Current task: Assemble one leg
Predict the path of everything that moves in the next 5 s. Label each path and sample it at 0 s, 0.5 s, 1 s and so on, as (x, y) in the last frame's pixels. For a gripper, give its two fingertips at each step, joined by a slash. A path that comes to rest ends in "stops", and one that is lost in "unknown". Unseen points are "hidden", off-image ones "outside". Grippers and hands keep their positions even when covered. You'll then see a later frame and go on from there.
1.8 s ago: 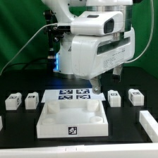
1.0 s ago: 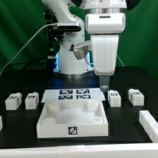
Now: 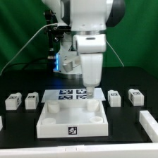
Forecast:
white square tabletop: (73, 118) (73, 118) (73, 118) (73, 119) (73, 119) (73, 120) (93, 126) (103, 128) (112, 130) (114, 131) (114, 131)
gripper: (90, 97)/(88, 89) (73, 101)/(72, 93) (74, 109)/(74, 100) (74, 110)/(74, 104) (74, 107)/(74, 106) (74, 107)/(74, 107) (93, 112)/(93, 111) (104, 118)/(103, 117) (109, 118)/(109, 117) (109, 120)/(108, 115) (110, 123)/(107, 112)

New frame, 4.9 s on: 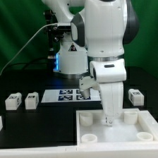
gripper: (110, 123)/(107, 112) (110, 124)/(106, 112) (108, 122)/(104, 111) (115, 110)/(118, 100) (127, 103)/(143, 96) (127, 104)/(149, 99) (138, 95)/outside (133, 95)/(154, 92) (128, 98)/(149, 97) (130, 99)/(151, 98) (136, 99)/(145, 98)

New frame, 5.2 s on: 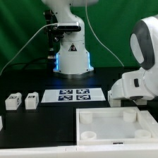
white table leg with markers: (138, 97) (139, 97) (141, 83) (145, 76) (145, 75) (142, 63) (136, 69) (130, 76) (130, 77) (127, 98) (133, 105)
gripper: (136, 99)/(145, 98) (136, 99)/(145, 98) (140, 89)/(150, 88) (140, 72)/(151, 71) (140, 72)/(150, 70) (135, 51)/(147, 49) (134, 54)/(146, 51) (123, 68)/(137, 66) (123, 70)/(137, 68) (120, 91)/(134, 89) (133, 100)/(146, 97)

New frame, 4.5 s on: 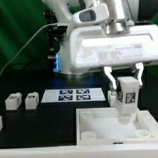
white square tabletop: (113, 128) (113, 128) (113, 128) (112, 128) (109, 129) (107, 129) stops
white table leg with markers: (127, 98) (133, 105) (140, 111) (143, 116) (139, 119) (136, 121) stops
gripper: (120, 91)/(134, 89) (133, 100)/(146, 97) (138, 104)/(150, 101) (138, 108)/(150, 106) (133, 113)/(146, 111) (129, 115)/(142, 112) (121, 116)/(149, 111) (121, 116)/(150, 111) (124, 106)/(153, 99) stops

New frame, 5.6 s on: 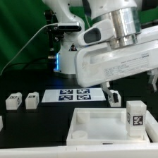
white square tabletop: (107, 129) (107, 129) (107, 129) (107, 129) (108, 129) (111, 130) (113, 130) (115, 130) stops
white table leg with markers: (136, 120) (136, 120) (136, 120) (136, 120) (137, 120) (140, 120) (142, 120) (143, 121) (145, 121) (146, 122) (146, 122)
gripper: (117, 102)/(147, 94) (117, 108)/(149, 99) (117, 108)/(149, 99) (116, 116)/(149, 109) (124, 119)/(156, 113) (132, 118)/(147, 115) (134, 118)/(148, 115) (141, 117)/(153, 120) (148, 117)/(155, 121) (134, 115)/outside (128, 116)/outside

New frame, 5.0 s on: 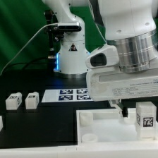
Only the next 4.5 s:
gripper: (128, 116)/outside (133, 118)/outside (139, 116)/(155, 115) (140, 117)/(151, 120) (141, 116)/(153, 121) (137, 113)/outside (136, 116)/outside (135, 118)/outside (140, 116)/(154, 113) (135, 117)/(150, 117)

